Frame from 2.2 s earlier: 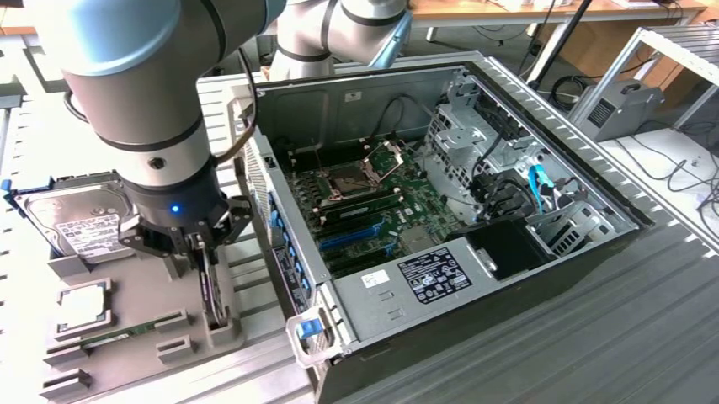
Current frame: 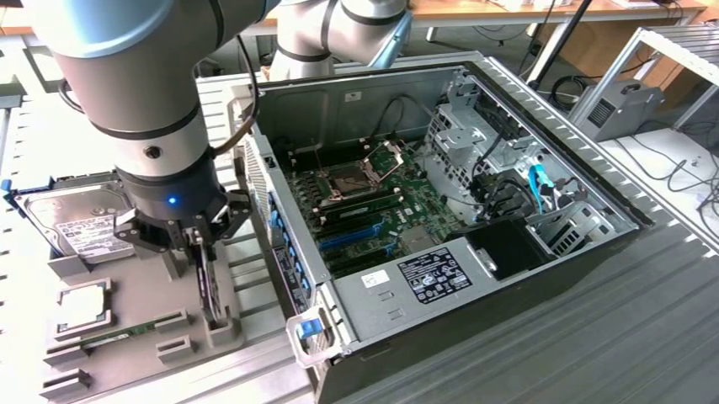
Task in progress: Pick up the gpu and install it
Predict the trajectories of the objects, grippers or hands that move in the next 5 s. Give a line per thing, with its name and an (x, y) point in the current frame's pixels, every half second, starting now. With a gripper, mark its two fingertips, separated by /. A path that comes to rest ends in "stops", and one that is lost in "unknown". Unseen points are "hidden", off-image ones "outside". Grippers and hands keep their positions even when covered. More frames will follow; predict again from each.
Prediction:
gripper: (211, 257)/(196, 260) (210, 255)/(196, 258) (210, 254)/(195, 257) (209, 252)/(195, 255) (209, 250)/(194, 254) (208, 249)/(193, 252) (208, 247)/(193, 250) (207, 245)/(192, 249) stops

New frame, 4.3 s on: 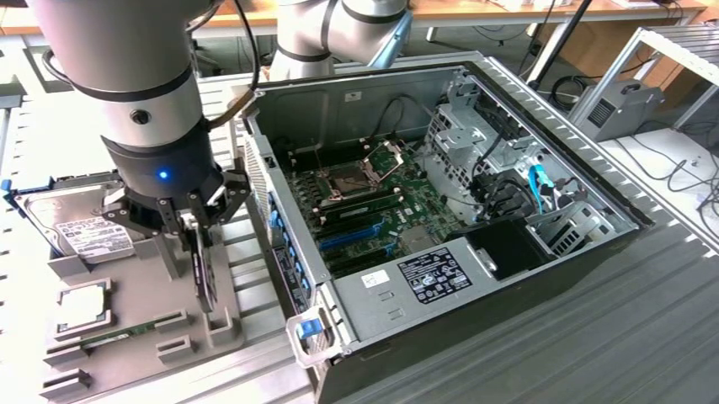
graphics card: (202, 259) (202, 258) (202, 257) (201, 255) (201, 254) (201, 252) (200, 251) (199, 249) stops
gripper: (206, 242)/(191, 246) (206, 241)/(191, 244) (206, 239)/(190, 242) (205, 237)/(190, 241) (205, 236)/(189, 239) (204, 234)/(188, 237) (204, 232)/(188, 235) (203, 231)/(187, 234) stops

